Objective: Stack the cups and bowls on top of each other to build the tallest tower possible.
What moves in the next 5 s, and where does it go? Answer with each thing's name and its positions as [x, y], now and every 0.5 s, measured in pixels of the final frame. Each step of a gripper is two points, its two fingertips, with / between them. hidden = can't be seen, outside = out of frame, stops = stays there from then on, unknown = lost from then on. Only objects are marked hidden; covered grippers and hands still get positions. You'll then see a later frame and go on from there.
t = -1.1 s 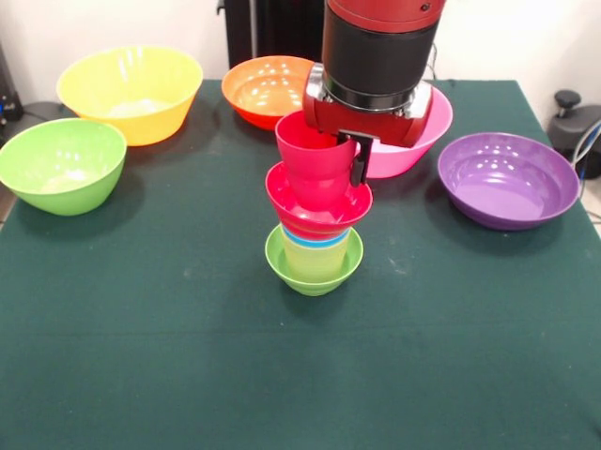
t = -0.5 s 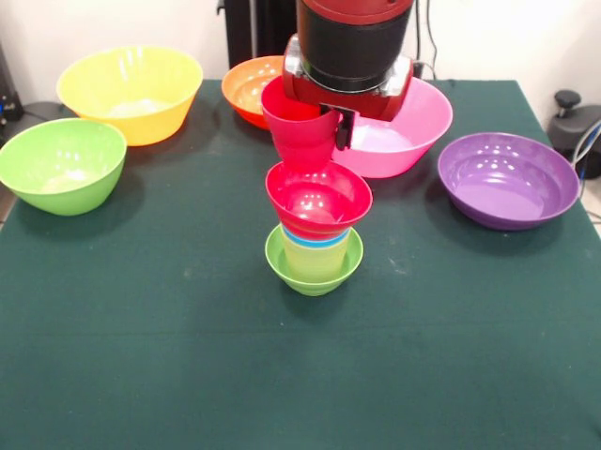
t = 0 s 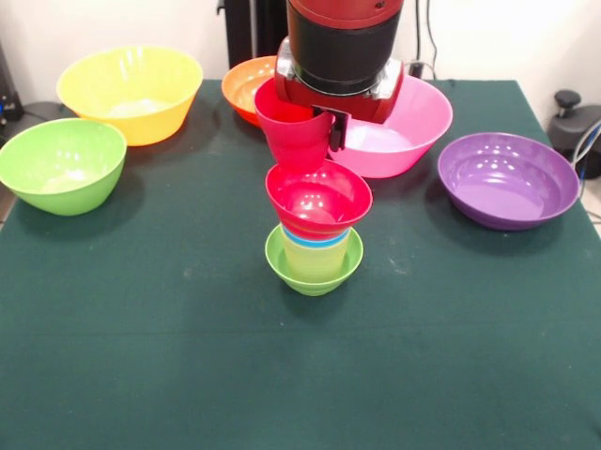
pink cup: [295, 125] [294, 130] [293, 145] [291, 165] [293, 169] [298, 167] [307, 165] [308, 176] [311, 180] [320, 178] [320, 177]
gripper: [331, 147]/[331, 147] [331, 149]/[331, 149] [328, 170]/[328, 170] [326, 191]/[326, 191] [328, 193]/[328, 193] [332, 191]/[332, 191] [342, 189]/[342, 189] [342, 200]/[342, 200] [344, 206]/[344, 206] [353, 201]/[353, 201] [351, 200]/[351, 200]

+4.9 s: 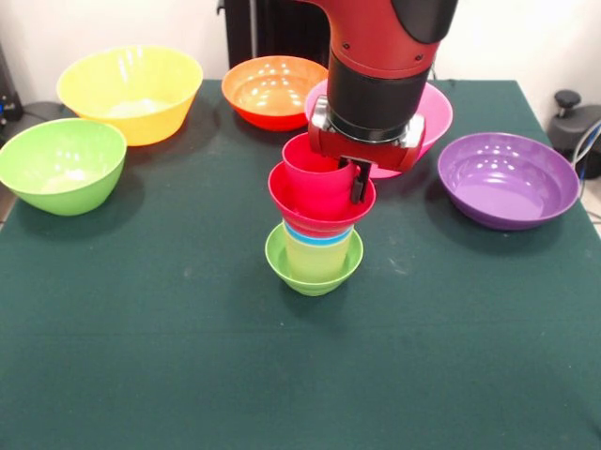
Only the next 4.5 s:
gripper: [352, 200]/[352, 200] [348, 200]/[348, 200] [347, 200]/[347, 200] [347, 203]/[347, 203] [347, 203]/[347, 203] [345, 202]/[345, 202] [345, 202]/[342, 202] [358, 206]/[321, 197] [354, 209]/[316, 200] [351, 213]/[313, 203]

